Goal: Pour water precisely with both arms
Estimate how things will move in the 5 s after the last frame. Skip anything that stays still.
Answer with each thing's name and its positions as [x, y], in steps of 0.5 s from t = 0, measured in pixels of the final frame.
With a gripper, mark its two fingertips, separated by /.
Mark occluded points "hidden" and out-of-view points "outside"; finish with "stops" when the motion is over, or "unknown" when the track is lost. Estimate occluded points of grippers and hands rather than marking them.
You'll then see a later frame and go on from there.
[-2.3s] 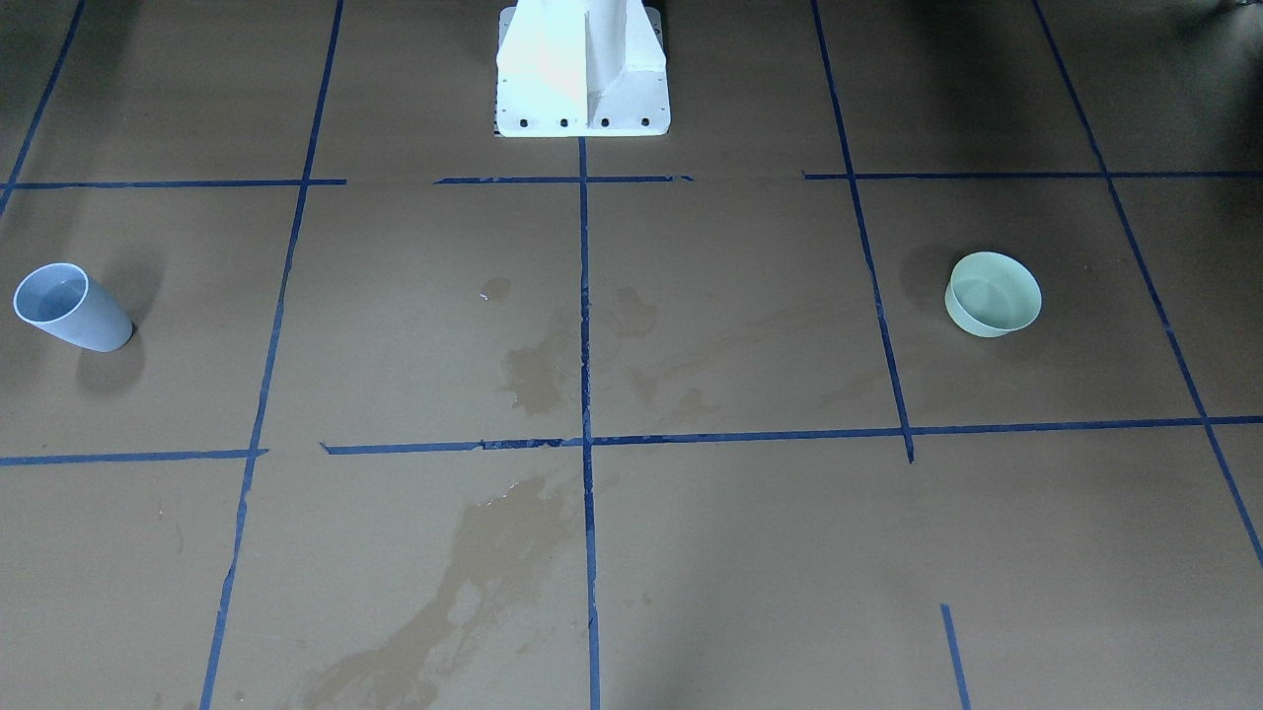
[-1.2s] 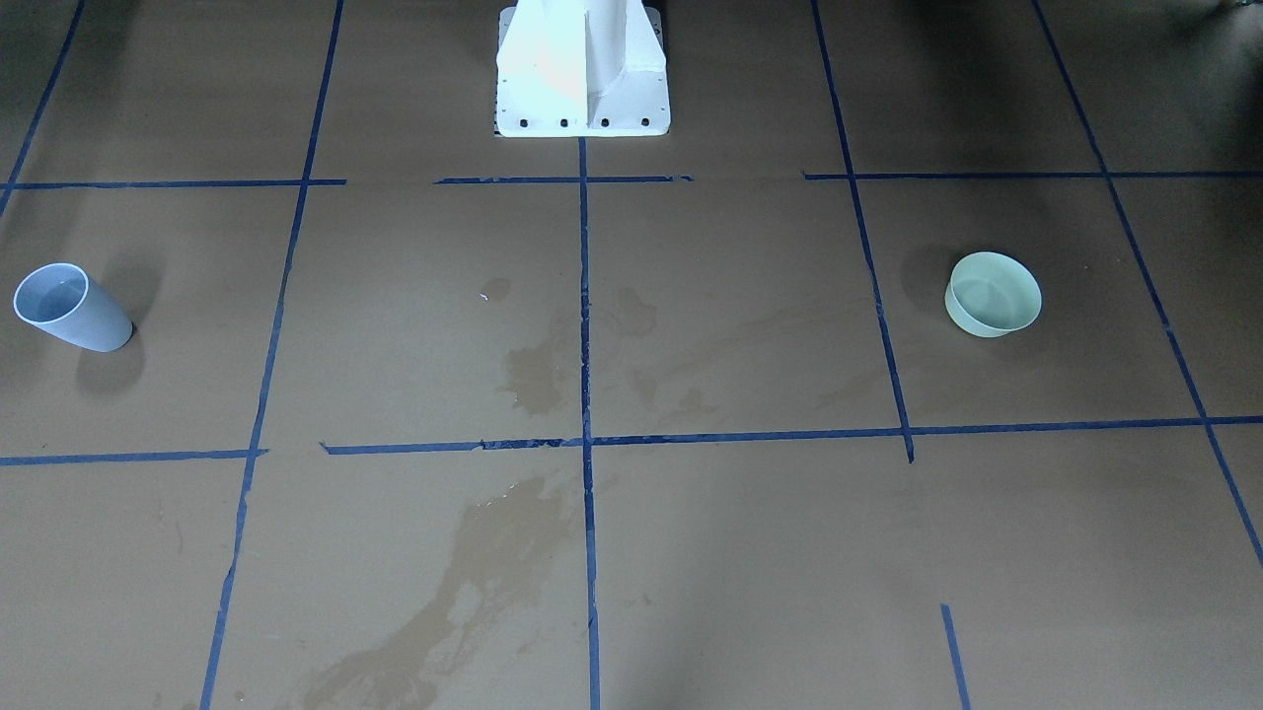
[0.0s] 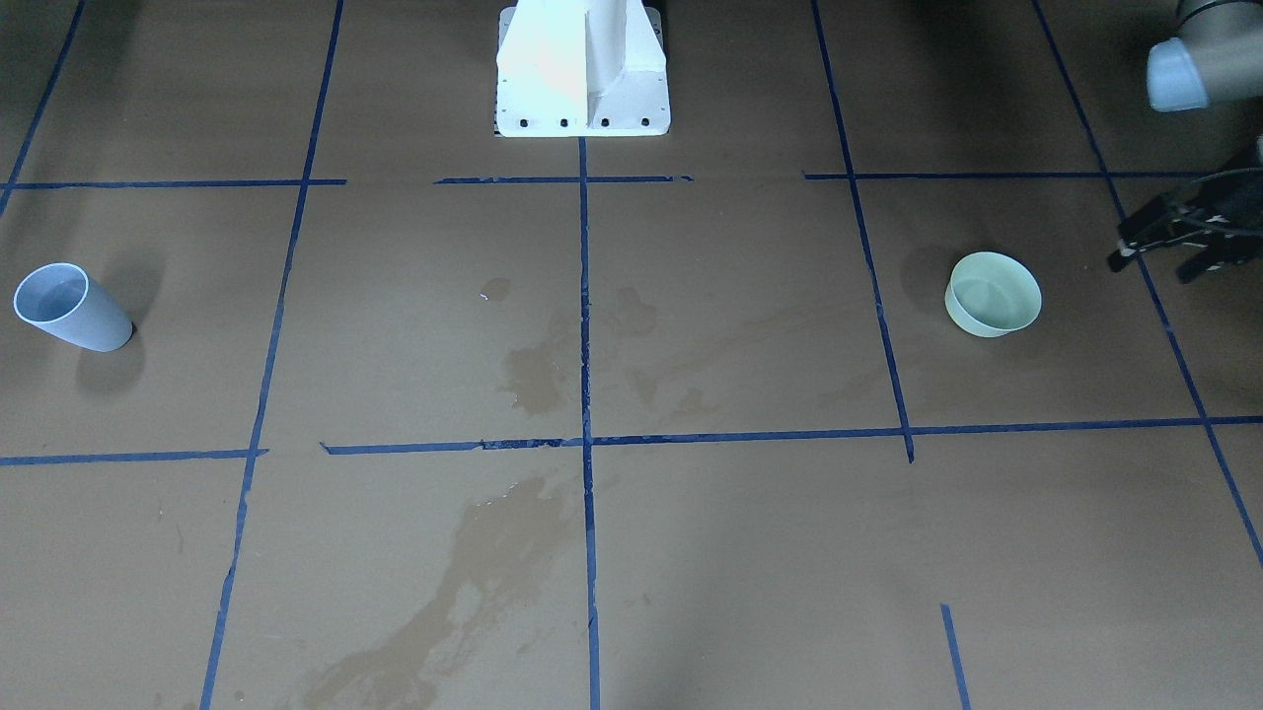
pale green bowl: [993, 294] [993, 294] [993, 294] [985, 288] [932, 294] [853, 307] [775, 319] [704, 326] [634, 333] [584, 337] [584, 337]
robot's left gripper: [1177, 279]/[1113, 269] [1068, 288]/[1008, 286] [1049, 290]/[993, 289] [1023, 294]/[1001, 293] [997, 291]/[995, 290] [947, 303]/[944, 303] [813, 327]/[811, 327] [669, 337]/[666, 337] [623, 341]/[621, 341] [625, 339]/[618, 340] [661, 337]/[606, 344]

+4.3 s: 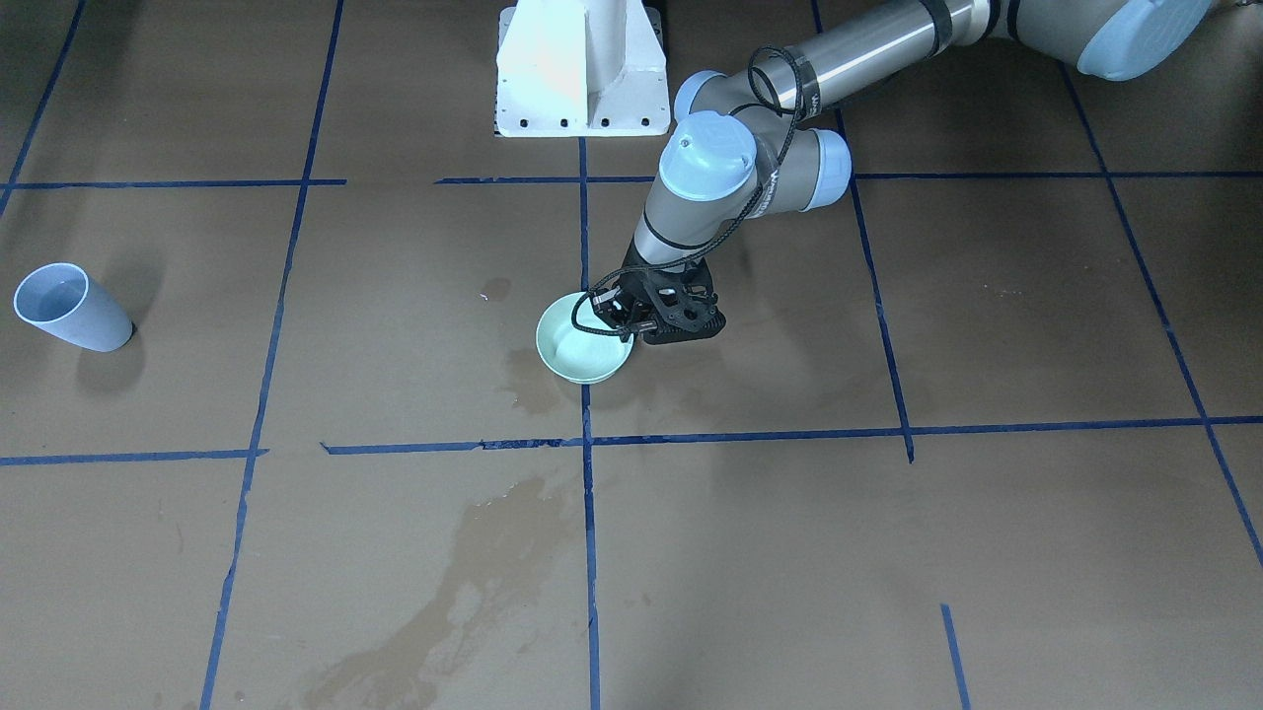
robot's left gripper: [623, 339]/[620, 340] [645, 339]/[606, 343] [721, 319]/[653, 324] [804, 300]/[734, 296] [812, 300]/[741, 297] stops
robot's right gripper: outside outside outside outside outside [27, 221]/outside [79, 221]/[3, 230] [83, 247]/[10, 255] [105, 259]/[32, 267] [126, 280]/[52, 287] [133, 291]/[60, 300]

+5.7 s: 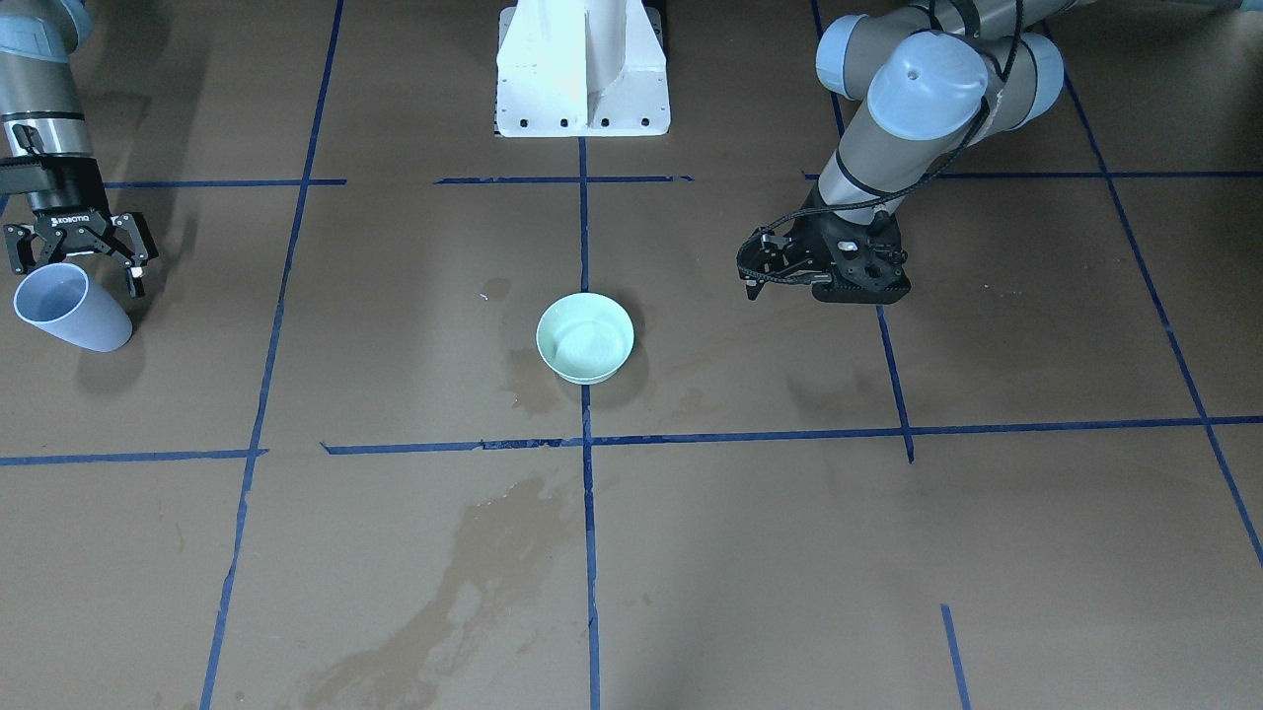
light blue cup: [73, 308] [73, 308] [73, 308] [73, 308] [73, 308] [71, 308] [67, 309] [69, 303] [121, 311] [196, 334] [289, 347]
robot's right gripper: [137, 297]/[63, 305] [131, 298]/[55, 307] [127, 304]/[51, 313] [121, 310]/[44, 318] [117, 314]/[39, 322] [122, 320]/[44, 328] [122, 332]/[59, 338] [122, 323]/[57, 333] [145, 314]/[71, 328] [236, 350]/[164, 365] [332, 381]/[261, 393]

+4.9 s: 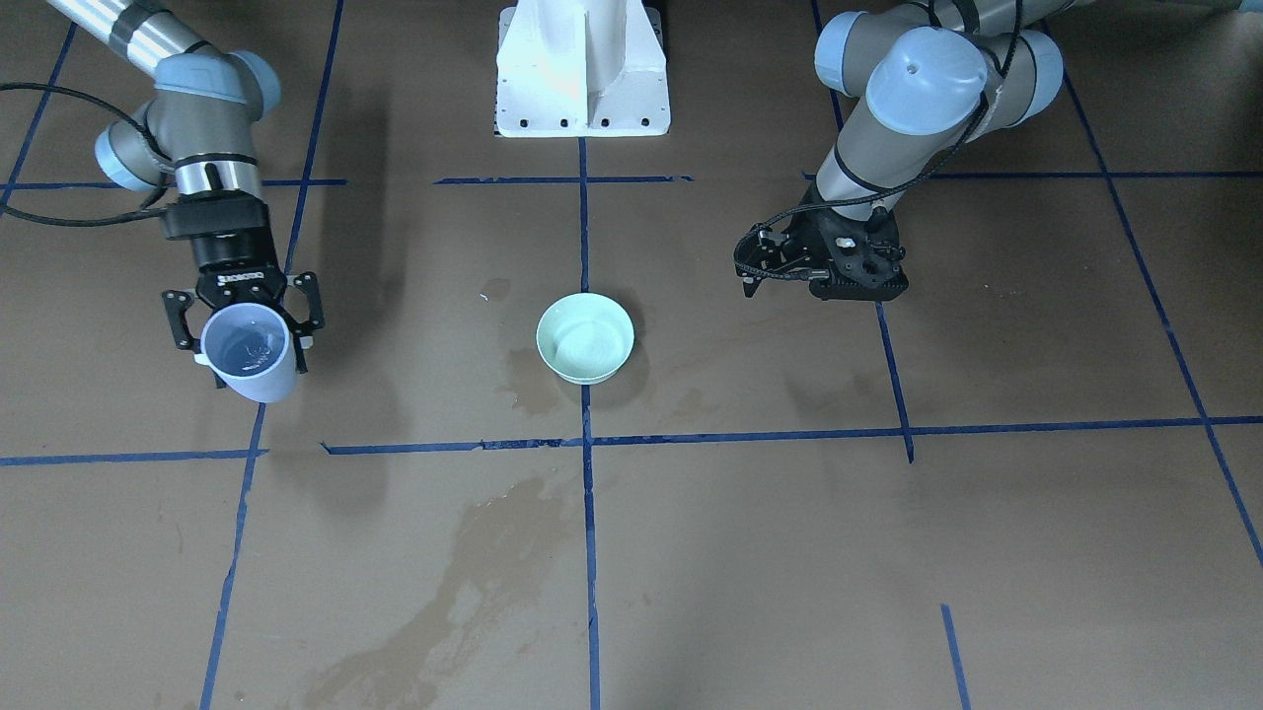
light blue cup: [249, 351] [386, 338] [460, 325] [503, 312] [506, 305] [508, 298] stops
robot's right gripper: [301, 375]/[229, 388] [423, 373]/[355, 381] [507, 347]/[445, 348] [520, 343]/[464, 341] [521, 333]/[473, 327] [518, 325]/[480, 315] stops

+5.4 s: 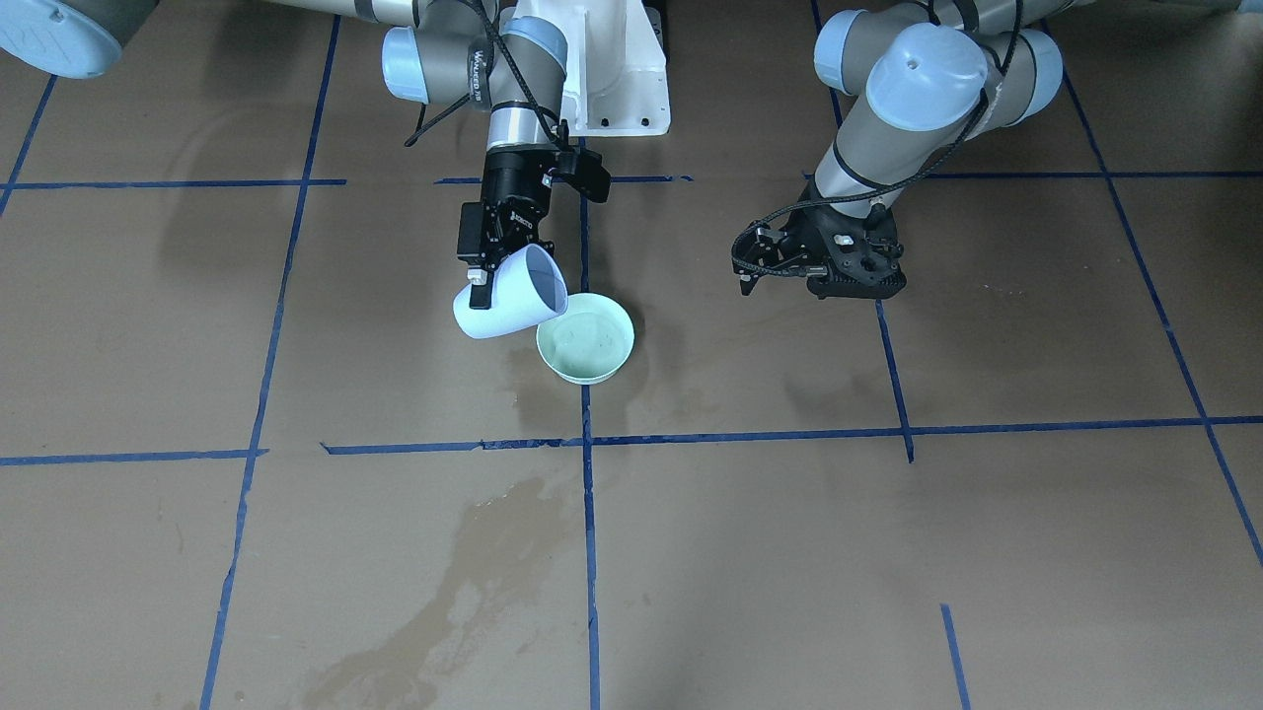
light blue cup: [511, 294] [483, 290] [455, 286] [399, 292] [285, 318] [170, 344] [114, 360] [90, 370] [66, 380] stops
robot's right gripper: [518, 325]/[482, 313] [528, 324]/[482, 315] [514, 319]/[453, 318] [439, 323]/[369, 323] [298, 341]/[223, 342] [214, 367]/[143, 371] [133, 394]/[62, 396] [114, 402]/[44, 403] [117, 403]/[47, 404] stops

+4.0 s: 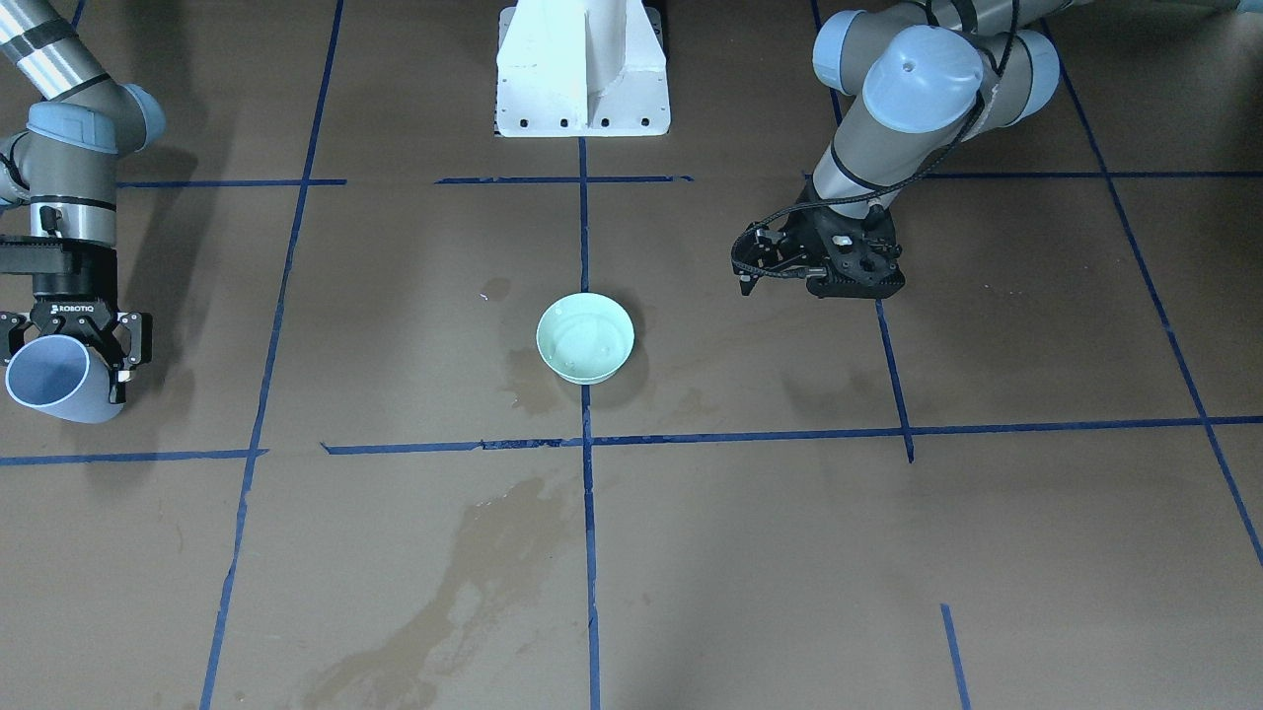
robot's right gripper: [117, 403]/[47, 404] [121, 403]/[52, 405] [123, 402]/[56, 405] [122, 402]/[55, 405] [121, 403]/[54, 405] [125, 399]/[55, 402] [130, 396]/[50, 399] [143, 386]/[64, 392] [142, 360]/[68, 369] [115, 334]/[42, 344] [69, 302]/outside

